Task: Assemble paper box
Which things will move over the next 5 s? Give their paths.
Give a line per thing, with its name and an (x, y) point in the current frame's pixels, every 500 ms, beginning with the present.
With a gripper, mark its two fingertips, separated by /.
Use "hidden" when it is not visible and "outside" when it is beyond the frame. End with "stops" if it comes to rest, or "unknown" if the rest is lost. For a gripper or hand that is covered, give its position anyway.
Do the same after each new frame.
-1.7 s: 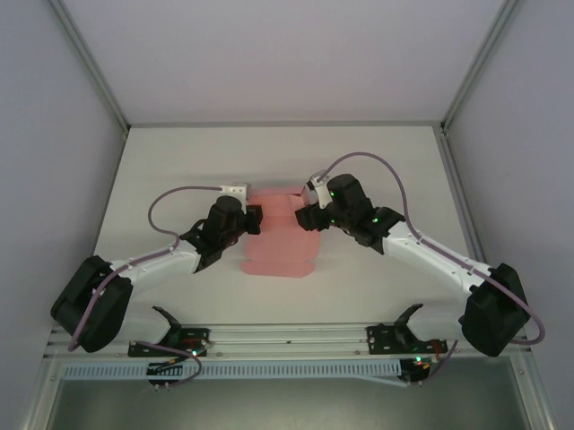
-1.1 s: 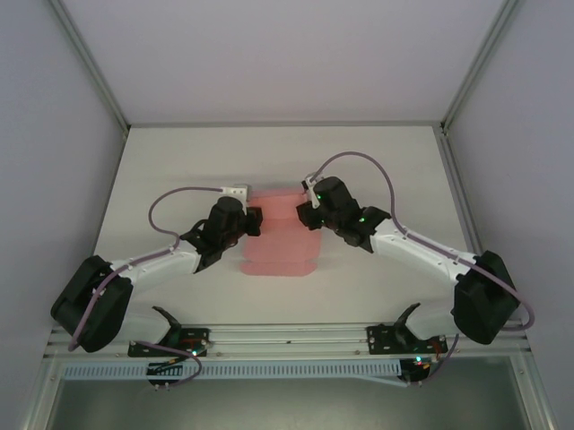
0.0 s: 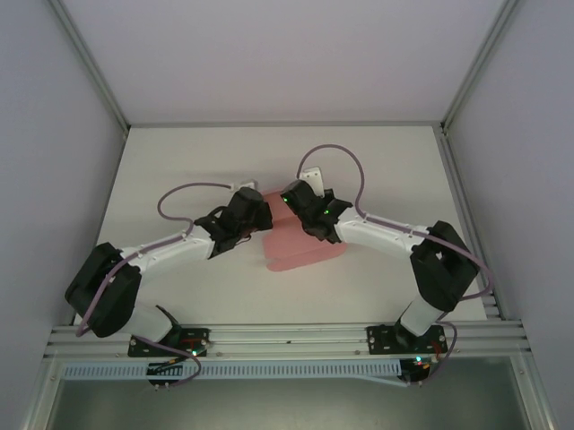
pink paper box: (298, 231) (284, 234) (269, 237) (263, 235) (265, 230) (263, 229) (263, 228) (261, 230) (277, 221) (288, 216) (289, 217)
robot's left gripper: (265, 209)/(265, 209) (257, 206)/(257, 206) (275, 198)/(275, 198) (281, 223)/(281, 223) (299, 207)/(289, 228) (303, 177)/(302, 212) (208, 180)/(243, 181) (203, 194)/(237, 190) (202, 190)/(235, 187) (216, 191)/(248, 191) (229, 189)/(258, 196)
robot's right gripper: (319, 190)/(320, 190) (295, 204)/(324, 192) (348, 203)/(378, 211) (361, 220)/(392, 229) (366, 224)/(398, 234) (358, 226)/(391, 231) (299, 215)/(328, 208) (274, 221)/(286, 215) (297, 217)/(297, 217) (310, 228)/(311, 228) (297, 215)/(329, 211)

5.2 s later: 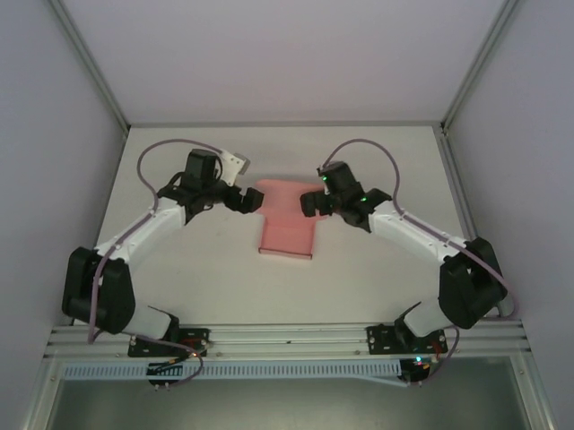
pink paper box: (289, 217) (289, 217) (292, 215) (293, 208) (294, 197) (296, 199) (295, 213) (296, 217) stops
robot's left gripper: (237, 180)/(262, 193) (257, 184)/(269, 198) (266, 197)/(266, 197) (267, 184)/(267, 184) (270, 178)/(270, 178) (272, 182)/(272, 182) (271, 204)/(272, 204) (253, 208)/(281, 211) (235, 203)/(266, 199) (237, 184)/(264, 176) (257, 209)/(279, 203)
robot's right gripper: (305, 196)/(336, 189) (308, 194)/(326, 181) (316, 196)/(319, 193) (316, 187)/(317, 186) (321, 175)/(321, 175) (320, 178)/(320, 178) (317, 194)/(319, 194) (318, 203)/(320, 202) (311, 209)/(329, 206) (317, 187)/(348, 187) (312, 203)/(333, 206)

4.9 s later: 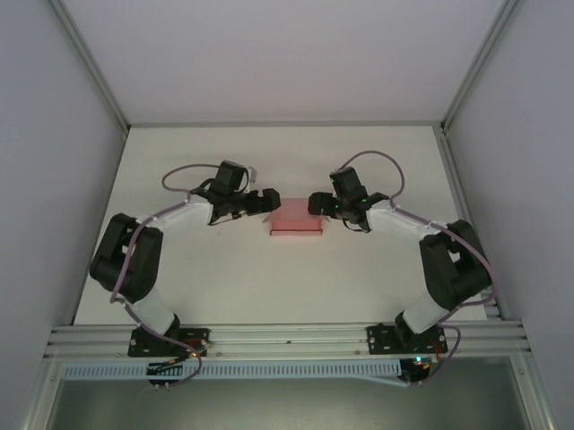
pink paper box: (296, 217) (295, 219) (294, 219) (293, 220) (291, 221) (292, 221) (304, 217) (306, 218) (306, 222) (305, 225) (300, 238)
robot's left gripper: (254, 206)/(278, 200) (266, 218)/(278, 214) (270, 216)/(275, 215) (266, 221)/(268, 219) (267, 222)/(270, 220) (262, 217)/(272, 210) (282, 201)/(302, 227) (287, 213)/(298, 247) (286, 217)/(293, 238) (285, 219)/(290, 234) (278, 241)/(282, 255)
robot's right gripper: (313, 199)/(337, 201) (311, 210)/(325, 212) (310, 209)/(328, 213) (306, 203)/(326, 210) (303, 210)/(313, 216) (305, 209)/(313, 214) (317, 205)/(325, 212) (321, 211)/(326, 221) (322, 216)/(328, 226) (327, 195)/(344, 218) (335, 197)/(357, 189)

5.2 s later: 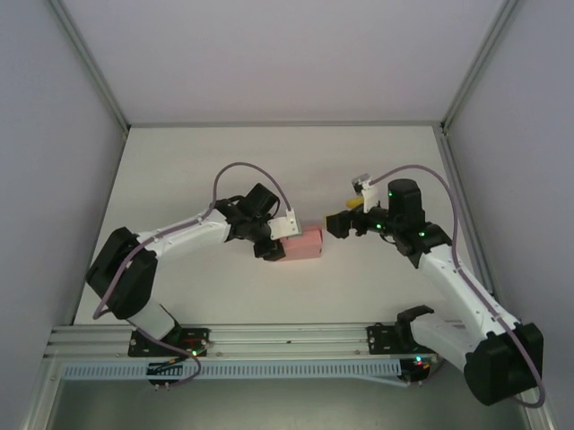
robot's left gripper: (281, 237)/(284, 251) (284, 234)/(288, 248) (284, 234)/(288, 248) (283, 233)/(287, 247) (283, 233)/(287, 247) (282, 232)/(287, 246) (283, 232)/(287, 246) (284, 217)/(296, 246) (267, 221)/(282, 237) (271, 234)/(273, 235) (270, 233)/(271, 234)
robot's right gripper: (324, 213)/(345, 198) (320, 224)/(335, 209) (324, 219)/(327, 216) (323, 216)/(323, 216) (319, 213)/(319, 213) (320, 215)/(320, 215) (324, 223)/(324, 222) (326, 224)/(326, 224) (326, 224)/(327, 224) (325, 225)/(325, 225) (322, 227)/(323, 227)

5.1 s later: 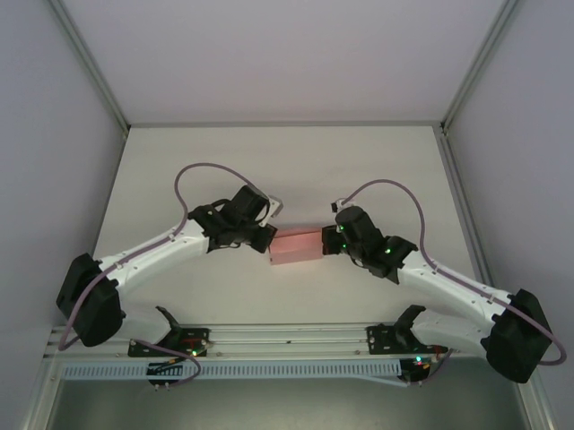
pink paper box: (296, 245) (297, 248) (298, 250) (301, 253) (304, 255) (308, 258) (318, 263) stops
robot's left gripper: (271, 233)/(271, 233) (271, 230)/(271, 230) (274, 241)/(274, 241) (269, 247)/(269, 247) (269, 254)/(269, 254) (280, 250)/(280, 250) (290, 251)/(291, 252) (291, 252)/(292, 253) (292, 250)/(293, 250) stops
robot's right gripper: (323, 227)/(323, 227) (321, 230)/(321, 230) (324, 234)/(324, 234) (316, 241)/(323, 239) (310, 236)/(329, 233) (317, 246)/(337, 243) (320, 262)/(346, 256) (327, 271)/(352, 264) (337, 261)/(364, 258) (345, 239)/(375, 240) (342, 239)/(367, 244)

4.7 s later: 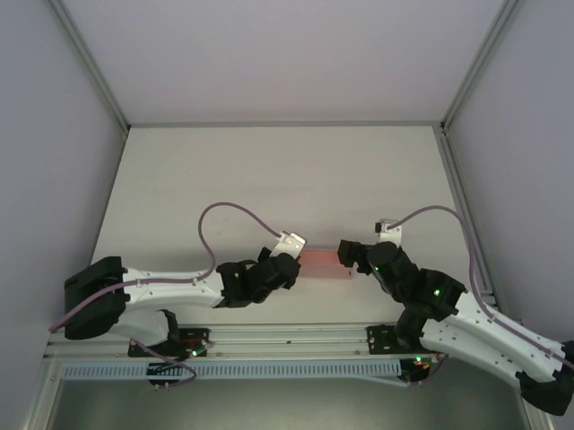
robot's left gripper: (293, 249)/(295, 251) (292, 249)/(299, 253) (278, 239)/(309, 255) (271, 231)/(298, 236) (281, 241)/(294, 242) (295, 241)/(295, 242) (297, 237)/(297, 237) (300, 233)/(303, 235) (283, 216)/(308, 227) (216, 197)/(248, 196) (205, 208)/(237, 206)
robot's right gripper: (343, 237)/(372, 240) (340, 245)/(363, 250) (337, 250)/(357, 256) (336, 250)/(356, 256) (335, 250)/(352, 254) (336, 251)/(347, 252) (339, 247)/(345, 247) (342, 248)/(350, 249) (335, 242)/(364, 241) (308, 248)/(335, 228) (315, 260)/(330, 239)

